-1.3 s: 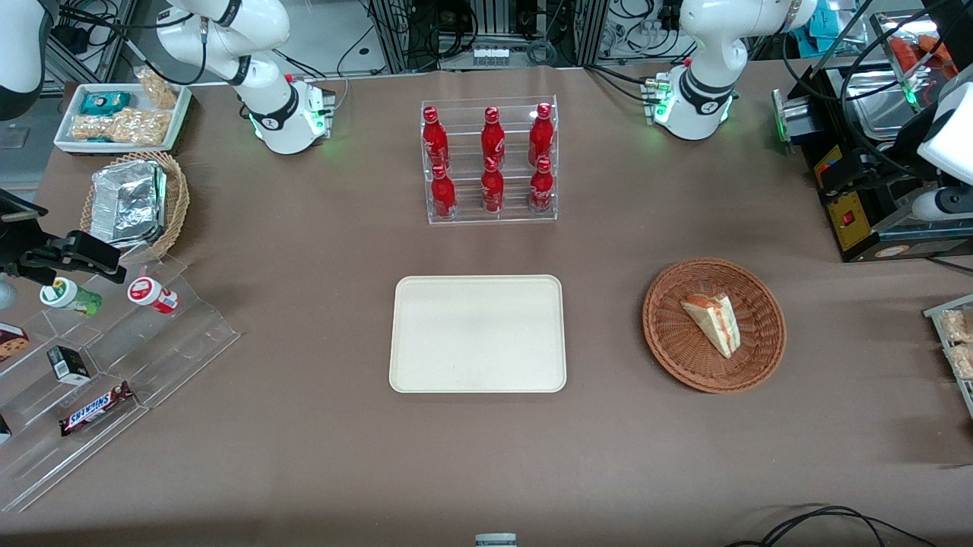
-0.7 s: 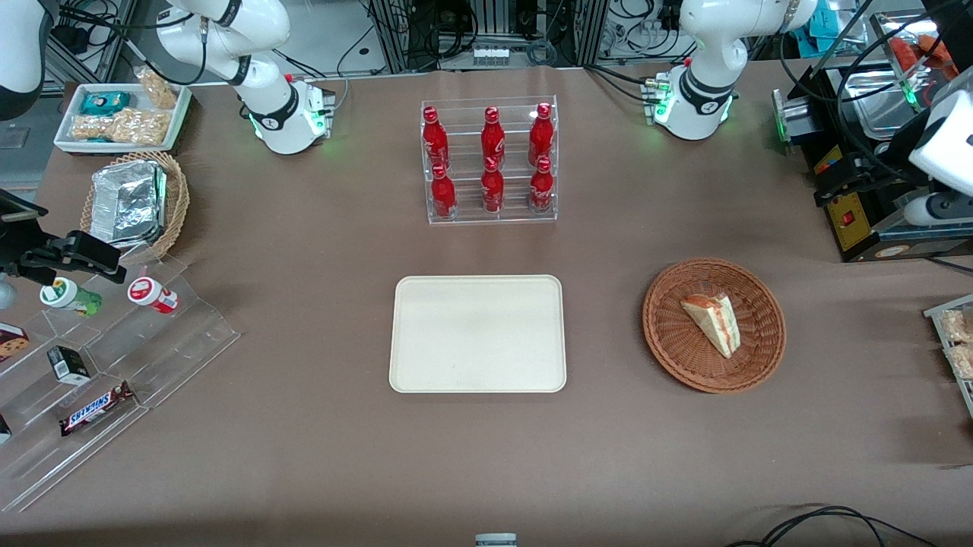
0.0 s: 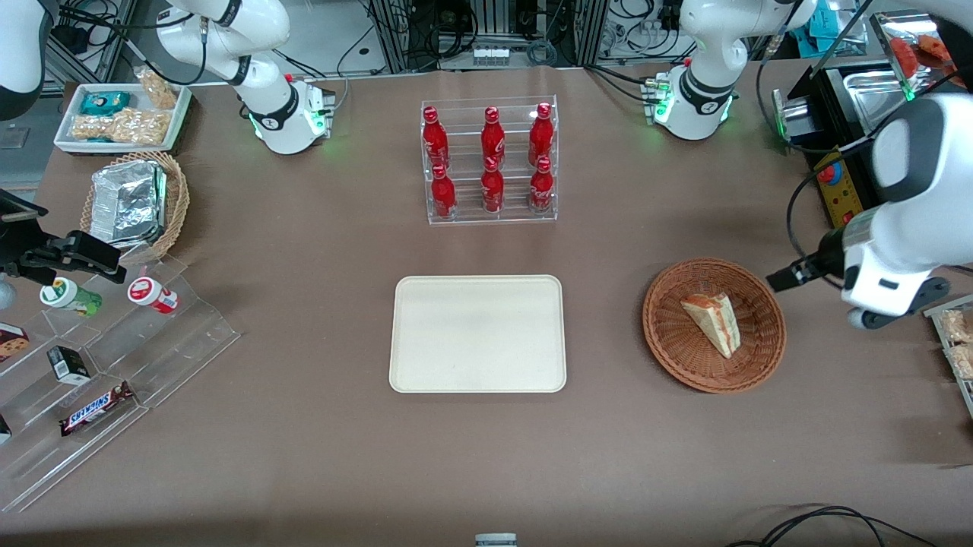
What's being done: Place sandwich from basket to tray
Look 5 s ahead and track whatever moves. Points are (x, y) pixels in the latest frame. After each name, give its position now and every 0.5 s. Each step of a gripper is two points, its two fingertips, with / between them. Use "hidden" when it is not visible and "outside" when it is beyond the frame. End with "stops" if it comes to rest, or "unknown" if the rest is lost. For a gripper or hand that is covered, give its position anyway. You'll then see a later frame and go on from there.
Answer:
wrapped triangular sandwich: (713, 322) (713, 322) (713, 322) (713, 322) (698, 323) (681, 324) (630, 324) (531, 323) (495, 324) (483, 325) (483, 325)
gripper: (772, 283)/(816, 259) (738, 309)/(771, 281) (707, 319)/(737, 292) (701, 319)/(729, 292) (707, 315)/(720, 302) (716, 312)/(721, 308) (622, 299)/(628, 297) (516, 292)/(522, 291) (495, 300)/(501, 299) (477, 305)/(491, 303) (461, 310)/(502, 303)

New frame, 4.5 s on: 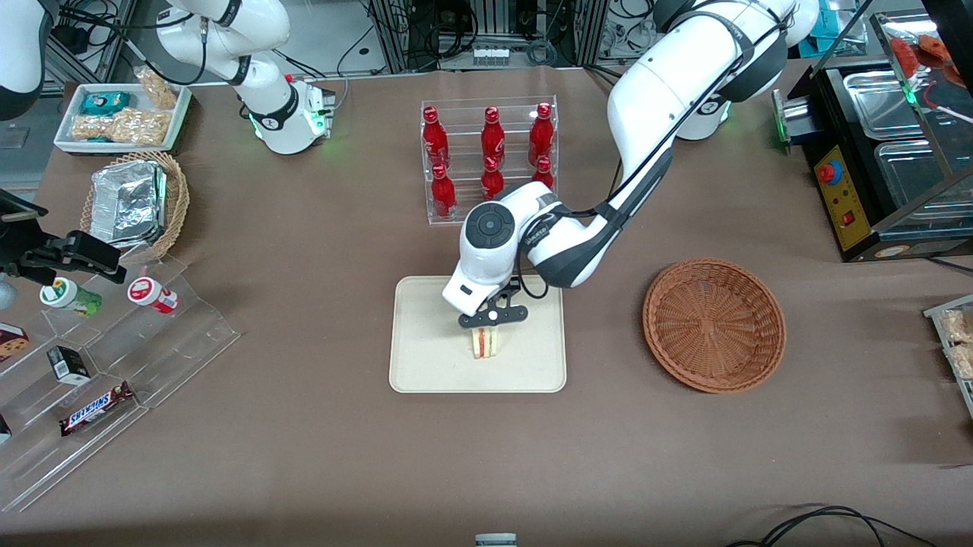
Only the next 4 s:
gripper: (477, 305)/(492, 303) (461, 310)/(502, 303) (522, 301)/(570, 284) (652, 252)/(707, 233) (793, 226)/(851, 206) (811, 205)/(871, 187) (822, 211)/(883, 193) (820, 207)/(884, 193) (815, 201)/(881, 196)

